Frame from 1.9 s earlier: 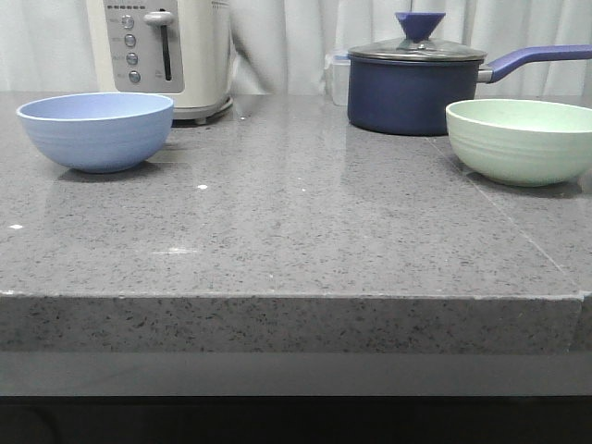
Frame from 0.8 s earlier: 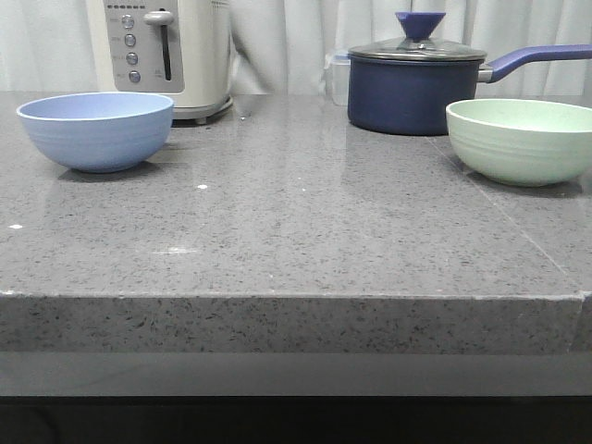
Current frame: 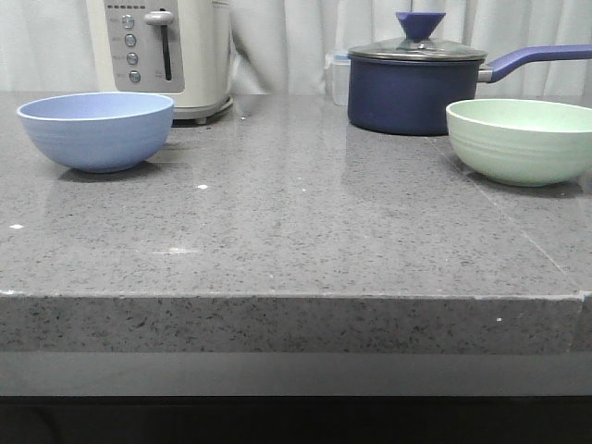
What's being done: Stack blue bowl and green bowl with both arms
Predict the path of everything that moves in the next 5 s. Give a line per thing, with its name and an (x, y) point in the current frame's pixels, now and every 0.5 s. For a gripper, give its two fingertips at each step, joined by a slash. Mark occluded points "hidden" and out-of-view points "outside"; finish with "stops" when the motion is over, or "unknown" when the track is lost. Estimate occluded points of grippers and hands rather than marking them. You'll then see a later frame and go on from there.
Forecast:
green bowl: (524, 142) (524, 142) (524, 142) (524, 142) (524, 142) (524, 142) (514, 129) (351, 85) (327, 120) (314, 142) (314, 142)
robot's right gripper: outside outside outside outside outside (576, 112)/outside (578, 104)/(582, 106) (401, 56)/(404, 57) (360, 106)/(369, 107) (354, 68)/(386, 74) (446, 50)/(482, 52)

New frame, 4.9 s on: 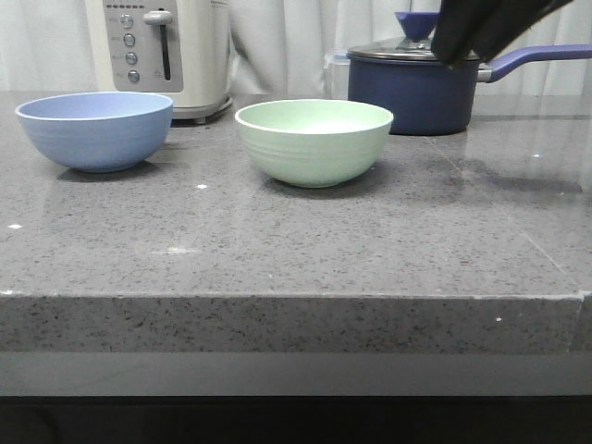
blue bowl: (95, 132) (95, 132) (95, 132) (95, 132) (95, 132) (95, 132) (107, 104) (119, 76) (155, 57) (288, 77) (313, 89)
robot's left gripper: outside outside outside outside outside outside/(4, 44) (22, 103)/(60, 104) (40, 101)/(44, 101) outside (245, 27)/(248, 27) (253, 48)/(256, 47)
robot's right gripper: (441, 32)/(477, 35) (435, 106)/(435, 106) (411, 117)/(411, 117) stops

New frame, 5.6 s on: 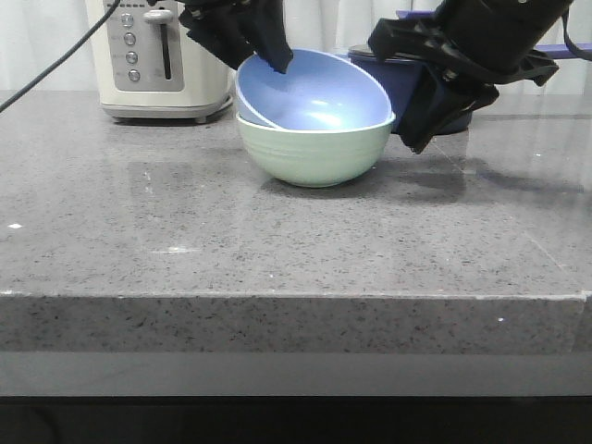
robot's left gripper: (248, 47)/(273, 45) outside outside outside outside outside outside outside outside outside outside
robot's right gripper: (410, 118)/(410, 118) (410, 118)/(410, 118) (410, 118)/(410, 118) (423, 120)/(423, 120) outside outside outside stops

